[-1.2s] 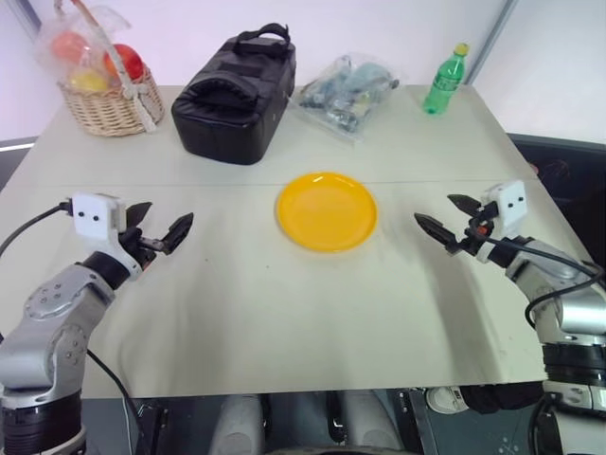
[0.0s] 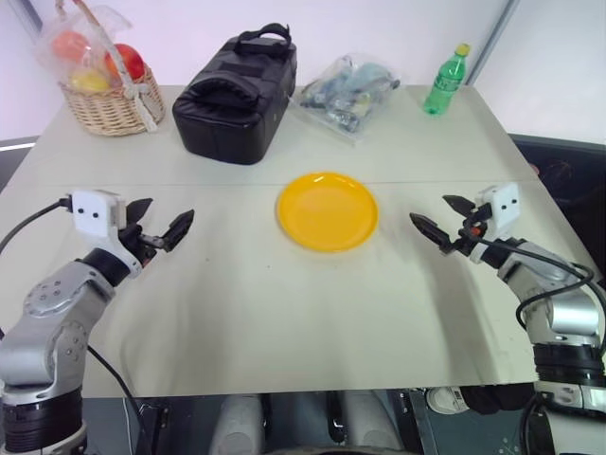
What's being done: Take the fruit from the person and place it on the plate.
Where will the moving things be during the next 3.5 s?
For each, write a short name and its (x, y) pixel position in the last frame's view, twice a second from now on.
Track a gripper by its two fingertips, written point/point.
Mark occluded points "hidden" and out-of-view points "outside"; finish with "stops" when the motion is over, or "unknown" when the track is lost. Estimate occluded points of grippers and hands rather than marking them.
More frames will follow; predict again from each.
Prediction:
red and yellow pomegranate: hidden hidden (405, 128) (405, 128) (406, 129) (406, 129) (370, 166) (334, 201)
left gripper: (152, 199)/(194, 209) (157, 192)/(198, 205) (163, 184)/(203, 199) (188, 172)/(223, 197) (202, 179)/(233, 207) (216, 186)/(242, 218) (210, 207)/(237, 238) (205, 227)/(231, 259)
right gripper: (410, 213)/(442, 196) (407, 213)/(440, 195) (403, 212)/(436, 195) (398, 194)/(432, 178) (390, 165)/(425, 150) (382, 136)/(419, 122) (348, 172)/(381, 154) (316, 207)/(343, 185)

